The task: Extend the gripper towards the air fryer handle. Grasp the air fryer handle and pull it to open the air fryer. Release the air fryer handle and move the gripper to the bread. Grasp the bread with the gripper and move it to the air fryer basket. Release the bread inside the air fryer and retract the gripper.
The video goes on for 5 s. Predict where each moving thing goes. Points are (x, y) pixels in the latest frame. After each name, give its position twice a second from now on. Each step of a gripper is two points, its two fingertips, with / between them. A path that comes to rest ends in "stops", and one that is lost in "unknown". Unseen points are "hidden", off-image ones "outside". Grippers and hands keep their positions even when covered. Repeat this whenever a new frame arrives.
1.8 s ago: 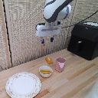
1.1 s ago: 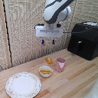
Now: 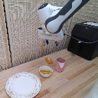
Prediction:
gripper: (56, 44)/(48, 43) (58, 44)/(51, 42) (61, 45)/(55, 41) (67, 46)/(62, 43) (73, 44)/(67, 42) (76, 43)/(69, 40) (79, 45)/(73, 43) (81, 46)/(74, 43) (81, 45)/(75, 43) (83, 46)/(76, 43) (81, 47)/(76, 46)

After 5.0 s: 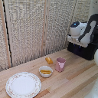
black air fryer basket: (83, 46) (83, 46) (83, 47) (82, 47) (81, 47) (79, 48) (79, 48) (78, 49) (77, 50) (77, 51) (77, 51)
gripper: (81, 47)/(76, 46) (80, 47)/(77, 46) (80, 48)/(76, 47) (78, 48)/(74, 48) (75, 48)/(73, 47) (74, 48)/(71, 47) (72, 49)/(69, 48) (71, 50)/(68, 49) (70, 51)/(68, 50) (69, 53)/(67, 51) (71, 51)/(65, 49)

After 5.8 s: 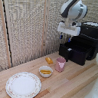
golden bread piece: (49, 60) (49, 60) (49, 60) (49, 60) (49, 60) (49, 60) (49, 60) (49, 60) (49, 61) (48, 58) (49, 50)
gripper: (69, 41)/(62, 39) (65, 42)/(57, 40) (59, 44)/(51, 42) (54, 47)/(46, 46) (54, 52)/(46, 52) (53, 54)/(46, 55) (54, 57)/(47, 58) (54, 60)/(46, 61) (53, 60)/(45, 61) (51, 60)/(46, 61) (51, 52)/(46, 53)

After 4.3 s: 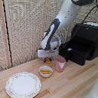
golden bread piece: (48, 61) (49, 53) (51, 45) (56, 39) (63, 37) (68, 37) (73, 39) (75, 43) (73, 46) (71, 47) hidden
gripper: (51, 61)/(46, 62) (51, 57)/(46, 57) (53, 46)/(48, 46) (58, 39)/(53, 39) (65, 38)/(60, 38) (71, 37)/(65, 37) (77, 40)/(71, 39) (78, 43)/(73, 43) (76, 47)/(71, 46) (74, 49)/(70, 48) (76, 49)/(68, 48)

